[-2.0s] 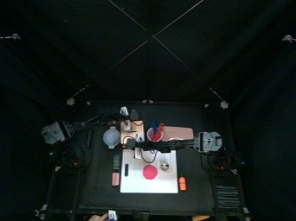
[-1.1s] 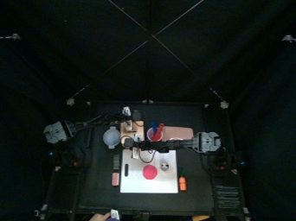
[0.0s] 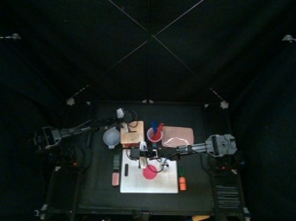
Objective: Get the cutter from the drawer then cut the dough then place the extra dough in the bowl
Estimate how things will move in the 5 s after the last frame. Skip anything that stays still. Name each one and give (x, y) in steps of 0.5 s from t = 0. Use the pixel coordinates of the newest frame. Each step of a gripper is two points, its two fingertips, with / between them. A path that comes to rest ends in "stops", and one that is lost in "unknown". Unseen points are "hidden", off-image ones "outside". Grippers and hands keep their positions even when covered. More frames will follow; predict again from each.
round metal cutter: (165, 166) (165, 166) (165, 166) (165, 166) (165, 166) (165, 166) (163, 166) (158, 168) (152, 170) stops
robot's left gripper: (136, 120)/(137, 123) (136, 138)/(136, 142) (133, 149)/(133, 153) (136, 155)/(135, 160) (136, 155)/(136, 159) (135, 154)/(135, 159) (135, 154)/(135, 158) (134, 154)/(134, 158) (132, 153)/(132, 157) stops
robot's right gripper: (131, 157)/(131, 157) (146, 158)/(146, 157) (159, 158)/(159, 158) (165, 169)/(165, 160) (164, 172)/(164, 161) (163, 173)/(164, 163) (163, 170)/(163, 165) (156, 173)/(156, 168) (149, 175)/(149, 170) stops

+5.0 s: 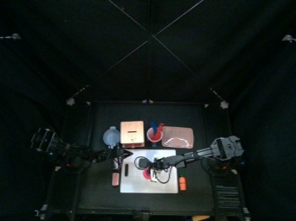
robot's left gripper: (131, 152)/(132, 156) (131, 152)/(132, 156) (131, 152)/(132, 156) (133, 154)/(133, 159) (136, 155)/(136, 164) (141, 158)/(141, 168) (143, 165)/(142, 175) (143, 165)/(142, 177) (146, 165)/(145, 177) stops
robot's right gripper: (148, 176)/(148, 171) (148, 176)/(148, 171) (148, 178)/(148, 169) (148, 178)/(148, 167) (157, 175)/(155, 164) (160, 171)/(158, 160) (158, 177)/(155, 167) (154, 179)/(152, 169) (155, 180)/(154, 170) (153, 180)/(153, 169) (153, 178)/(153, 172)

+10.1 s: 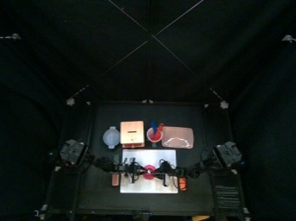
robot's right gripper: (155, 178)/(155, 174) (155, 178)/(155, 174) (155, 177)/(155, 174) (155, 177)/(155, 173) (154, 180)/(155, 170) (151, 182)/(151, 172) (150, 181)/(150, 170) (151, 179)/(151, 168) (151, 178)/(151, 168) (149, 176)/(151, 166) (148, 177)/(149, 167)

